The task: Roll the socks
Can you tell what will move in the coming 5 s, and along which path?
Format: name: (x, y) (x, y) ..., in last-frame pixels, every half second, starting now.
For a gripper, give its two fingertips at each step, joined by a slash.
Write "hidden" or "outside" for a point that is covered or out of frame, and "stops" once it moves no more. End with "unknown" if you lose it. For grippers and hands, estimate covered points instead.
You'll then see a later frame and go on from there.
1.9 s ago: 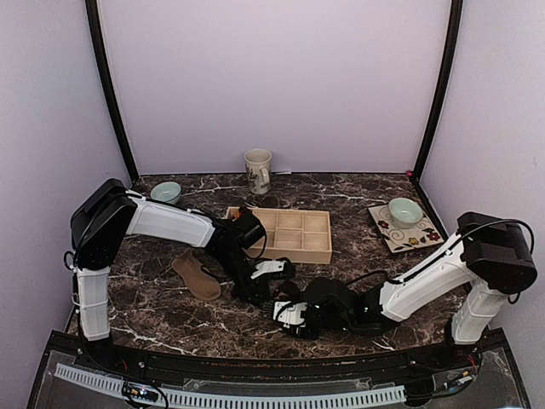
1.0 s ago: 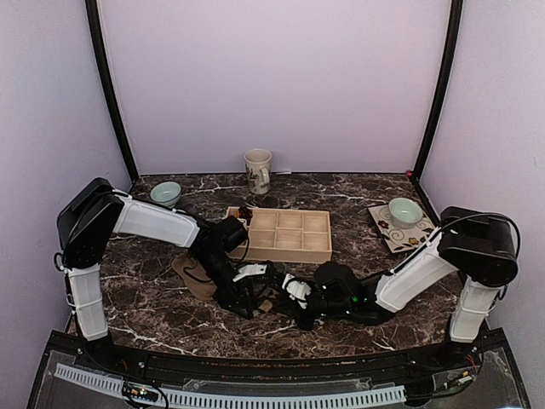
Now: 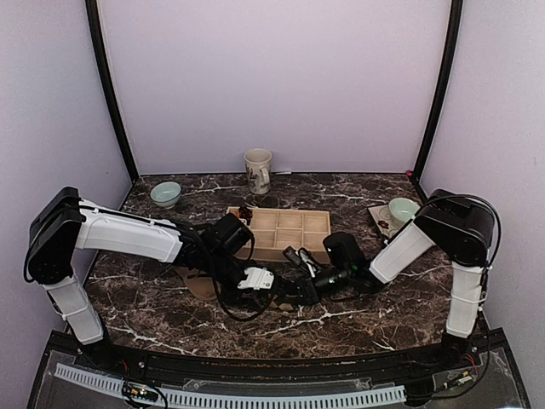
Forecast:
dark argyle sock: (279, 297) (280, 297) (284, 295) (292, 290) (292, 291) (290, 290) (288, 289) (285, 287) (280, 282) (276, 276) (279, 242)
robot's left gripper: (267, 291)/(260, 311) (270, 283)/(263, 303) (275, 293)/(268, 309) (280, 287)/(276, 297) (281, 292)/(278, 298) (281, 295)/(278, 300) (281, 297)/(277, 302) (279, 294)/(272, 304) (250, 273)/(245, 290) (220, 252)/(220, 271) (208, 238)/(214, 251)
robot's right gripper: (282, 300)/(282, 300) (285, 299)/(285, 299) (286, 296)/(286, 296) (294, 293)/(298, 291) (309, 304)/(316, 291) (291, 313)/(295, 294) (287, 312)/(290, 292) (288, 297)/(288, 294) (280, 293)/(281, 290) (282, 280)/(284, 279) (282, 223)/(284, 222)

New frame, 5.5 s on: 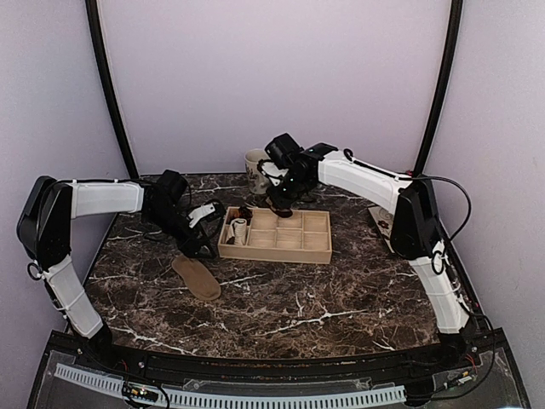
dark argyle sock: (281, 209) (267, 223) stops
robot's left gripper: (209, 244)/(214, 256) (205, 238)/(212, 249) (200, 245)/(206, 256) (185, 252)/(190, 264) (178, 249)/(183, 263) (171, 247)/(178, 262) (132, 224)/(151, 249) (127, 241)/(146, 266) (125, 249)/(144, 274) (122, 250)/(141, 276) (121, 251)/(139, 278)
robot's right gripper: (278, 203)/(280, 201) (266, 224)/(268, 222) (265, 226)/(267, 224) (263, 228)/(269, 224) (258, 229)/(282, 213) (273, 195)/(302, 177) (302, 177)/(339, 168) (249, 207)/(286, 192) (199, 279)/(221, 259) (200, 292)/(214, 279) (205, 285)/(205, 285)

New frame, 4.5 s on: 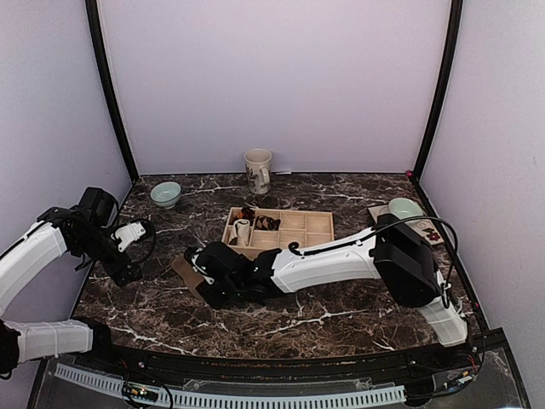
tan ribbed sock: (196, 275) (193, 270) (190, 260) (187, 252) (193, 265) (199, 270) (205, 263) (213, 263) (222, 263) (275, 245) (278, 249)
robot's left gripper: (122, 250)/(140, 277) (121, 251)/(139, 278) (122, 250)/(140, 277) (124, 250)/(142, 276) (126, 250)/(144, 276) (126, 251)/(144, 276) (126, 250)/(144, 275) (143, 253)/(156, 274) (163, 256)/(174, 281) (150, 248)/(164, 276) (148, 249)/(161, 277)
robot's right gripper: (201, 292)/(214, 280) (204, 283)/(204, 283) (200, 264)/(200, 264) (179, 219)/(179, 219) (193, 230)/(193, 230) (174, 238)/(174, 238) (252, 252)/(252, 252) (256, 257)/(256, 257) (246, 240)/(246, 240) (267, 204)/(267, 204) (276, 214)/(276, 214)

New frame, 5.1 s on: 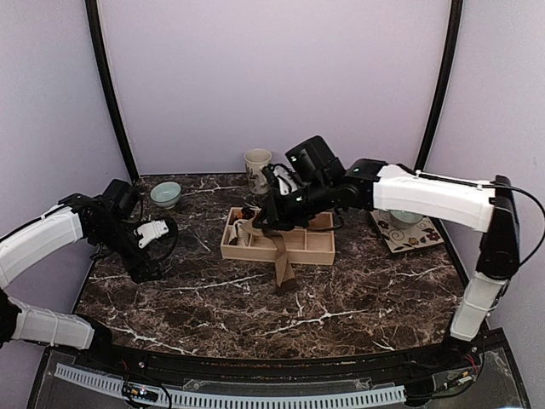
tan ribbed sock: (276, 252) (246, 270) (234, 272) (233, 272) (233, 272) (233, 272) (233, 272) (232, 272) stops
robot's left gripper: (148, 249)/(161, 277) (142, 247)/(156, 274) (145, 248)/(158, 275) (155, 246)/(168, 271) (167, 245)/(177, 265) (172, 251)/(176, 260) (173, 255)/(173, 255) (171, 249)/(171, 249) (168, 247)/(168, 247) (166, 244)/(171, 260) (178, 253)/(181, 264)
robot's right gripper: (255, 225)/(255, 225) (193, 247)/(197, 248) (184, 247)/(198, 252) (260, 277)/(280, 266) (272, 287)/(289, 267) (270, 281)/(282, 265) (267, 286)/(276, 272) (264, 290)/(273, 275) (259, 296)/(270, 276) (257, 294)/(268, 274) (256, 286)/(265, 269)

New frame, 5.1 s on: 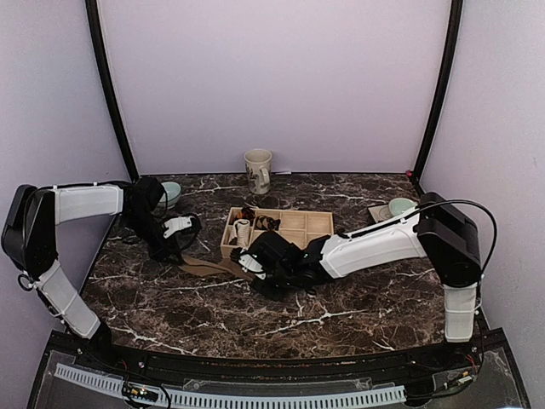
tan ribbed sock: (228, 272) (221, 266) (207, 274) (211, 274) (210, 268) (206, 274) (205, 282) (209, 292) (207, 291) (202, 287) (204, 287)
robot's left gripper: (180, 254)/(182, 263) (180, 247)/(180, 248) (160, 231)/(160, 232) (173, 238)/(173, 239) (174, 222)/(174, 223) (155, 263)/(155, 274) (160, 250)/(163, 265) (163, 266)/(166, 278) (165, 250)/(168, 261) (167, 231)/(173, 248) (165, 219)/(174, 243)
robot's right gripper: (256, 286)/(265, 270) (252, 282)/(253, 280) (216, 293)/(217, 292) (237, 299)/(239, 298) (239, 292)/(244, 288) (230, 303)/(234, 299) (231, 315)/(234, 312) (239, 320)/(241, 317) (226, 327)/(229, 323) (208, 315)/(227, 288) (228, 277)/(255, 251)

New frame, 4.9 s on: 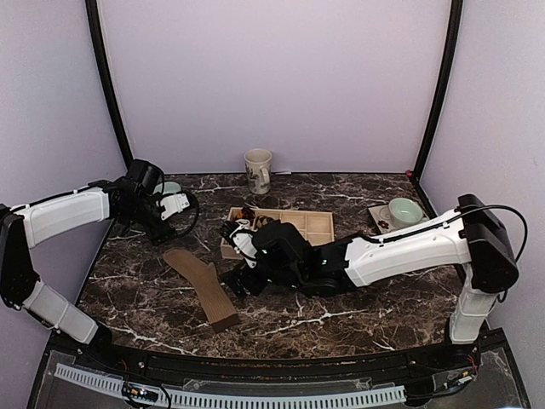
tan ribbed sock: (204, 287) (204, 287) (205, 288) (206, 289) (206, 287) (205, 283) (202, 278) stops
robot's left gripper: (165, 213)/(175, 237) (164, 228)/(173, 253) (165, 235)/(173, 260) (168, 241)/(178, 264) (169, 239)/(179, 262) (173, 229)/(184, 254) (168, 221)/(179, 250) (150, 243)/(162, 270) (151, 250)/(163, 276) stops
robot's right gripper: (221, 276)/(249, 248) (238, 281)/(263, 253) (255, 282)/(279, 250) (260, 291)/(277, 256) (246, 287)/(263, 250) (239, 302)/(248, 265) (218, 317)/(217, 288) (221, 326)/(220, 304) (221, 320)/(220, 307) (221, 315)/(221, 308) (217, 312)/(217, 311)

